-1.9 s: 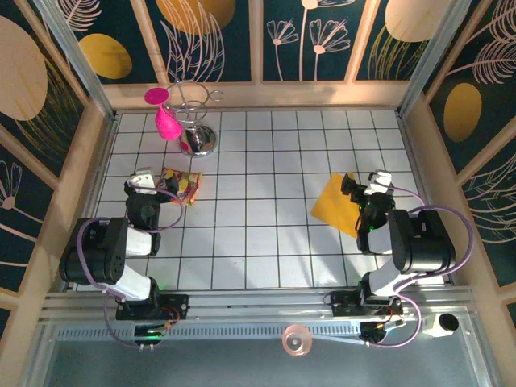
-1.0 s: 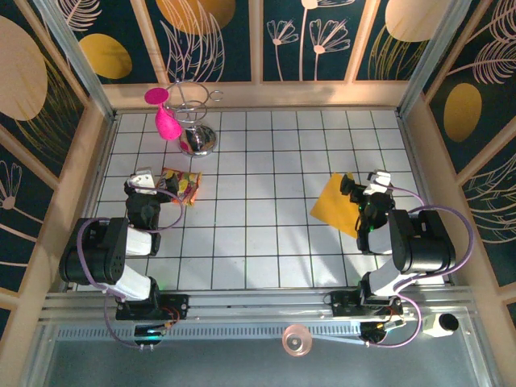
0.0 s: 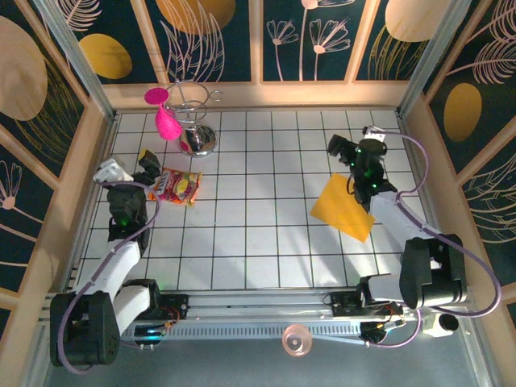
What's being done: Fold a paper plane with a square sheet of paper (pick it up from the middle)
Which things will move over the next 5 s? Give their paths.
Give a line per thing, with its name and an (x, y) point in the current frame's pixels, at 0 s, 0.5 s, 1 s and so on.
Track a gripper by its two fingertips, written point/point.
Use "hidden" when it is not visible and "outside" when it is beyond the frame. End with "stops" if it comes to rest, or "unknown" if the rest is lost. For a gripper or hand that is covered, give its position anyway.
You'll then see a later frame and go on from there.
orange square paper sheet: (347, 207) (347, 207) (347, 207) (329, 203) (268, 207) (265, 210) (265, 210) (264, 209) (261, 208) (258, 209) (261, 195)
robot's left gripper: (117, 164)/(143, 150) (173, 172)/(188, 160) (221, 180)/(234, 170) (232, 182)/(247, 172) (223, 188)/(241, 178) (236, 199)/(253, 191) (245, 212)/(263, 203) (246, 212)/(265, 202) (246, 211)/(264, 202) (244, 212)/(256, 206) (250, 199)/(256, 196)
robot's right gripper: (338, 137)/(365, 147) (331, 171)/(350, 186) (332, 187)/(350, 203) (319, 185)/(336, 198) (253, 197)/(267, 206) (279, 187)/(290, 193) (278, 204)/(286, 209) (277, 204)/(284, 208) (269, 205)/(274, 208) (264, 208)/(268, 211) (286, 186)/(291, 191)

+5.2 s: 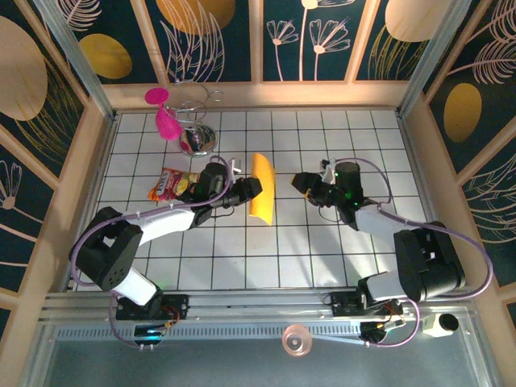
orange square paper sheet: (262, 189) (274, 186) (273, 186) (269, 189) (265, 195) (261, 200) (256, 205) (254, 207) stops
robot's left gripper: (257, 189)/(262, 186) (269, 186)/(271, 183) (264, 186)/(266, 183) (261, 191)/(264, 187) (253, 207)/(260, 201) (238, 208)/(253, 199) (239, 206)/(252, 199) (238, 210)/(248, 206) (237, 210)/(245, 207) stops
robot's right gripper: (290, 180)/(297, 187) (287, 179)/(291, 188) (283, 185)/(285, 189) (283, 190)/(283, 191) (278, 196)/(278, 196) (271, 194)/(271, 194) (263, 202)/(263, 203) (261, 207)/(261, 207) (262, 206)/(264, 208) (274, 195)/(278, 198) (278, 196)/(283, 200)

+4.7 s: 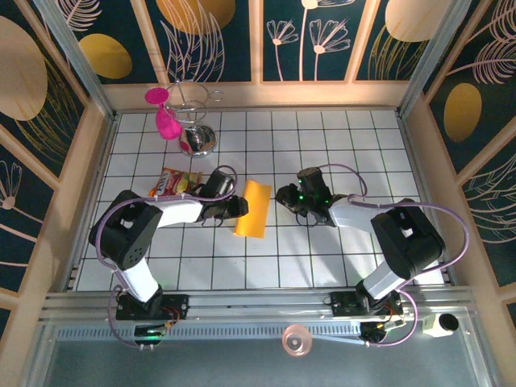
robot's left gripper: (237, 211)/(245, 210) (237, 211)/(245, 210) (237, 211)/(245, 210) (237, 211)/(245, 210) (237, 211)/(245, 210) (237, 211)/(245, 210) (224, 204)/(238, 201) (239, 196)/(245, 194) (252, 211)/(253, 210) (249, 212)/(250, 212) (240, 215)/(241, 215)
robot's right gripper: (277, 196)/(282, 199) (278, 197)/(282, 200) (271, 202)/(274, 204) (262, 204)/(264, 205) (259, 207)/(260, 208) stops

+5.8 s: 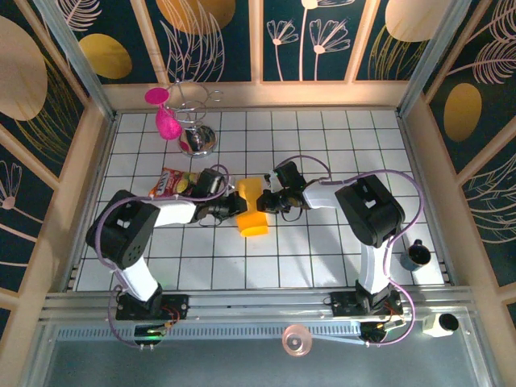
robot's left gripper: (247, 208)/(247, 208) (239, 210)/(240, 210) (242, 198)/(242, 198) (239, 202)/(239, 202) (241, 195)/(241, 195) (237, 194)/(237, 193) (239, 183)/(239, 183) (238, 183)/(239, 183) (228, 178)/(228, 177) (245, 202)/(245, 202) (246, 218)/(247, 217)

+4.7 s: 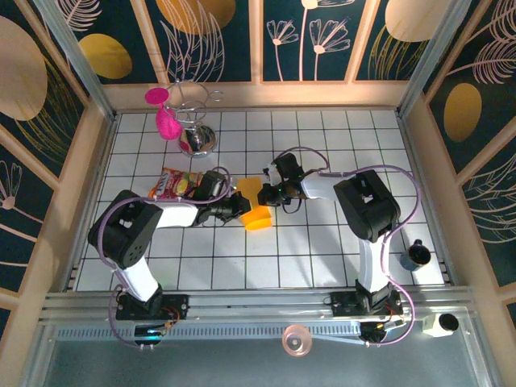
robot's left gripper: (251, 208)/(251, 208) (241, 220)/(241, 220) (254, 216)/(255, 216) (242, 230)/(243, 230) (245, 208)/(249, 207) (246, 200)/(254, 195) (242, 197)/(251, 192) (242, 197)/(249, 192) (243, 197)/(249, 192) (243, 197)/(249, 192) (245, 189)/(251, 186)
robot's right gripper: (260, 204)/(260, 204) (260, 204)/(261, 204) (260, 205)/(261, 205) (261, 204)/(261, 204) (260, 201)/(261, 202) (267, 200)/(275, 205) (267, 209)/(276, 214) (266, 216)/(271, 220) (267, 221)/(270, 223) (266, 216)/(267, 217) (268, 216)/(268, 216)

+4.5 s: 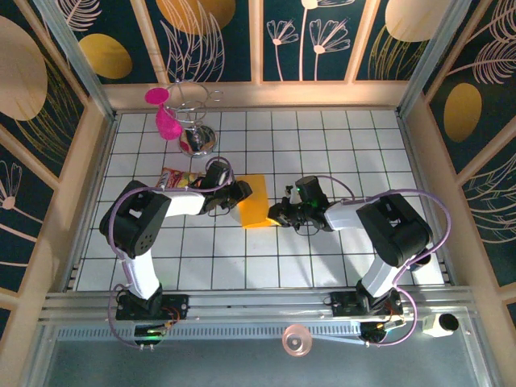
robot's left gripper: (243, 197)/(249, 192) (245, 189)/(251, 186) (245, 193)/(248, 191) (244, 192)/(246, 191) (239, 181)/(241, 180) (239, 196)/(240, 195) stops
robot's right gripper: (266, 216)/(267, 217) (268, 216)/(268, 216) (256, 207)/(256, 207) (251, 207)/(251, 207) (266, 216)/(266, 216) (269, 218)/(269, 218) (251, 211)/(251, 211) stops

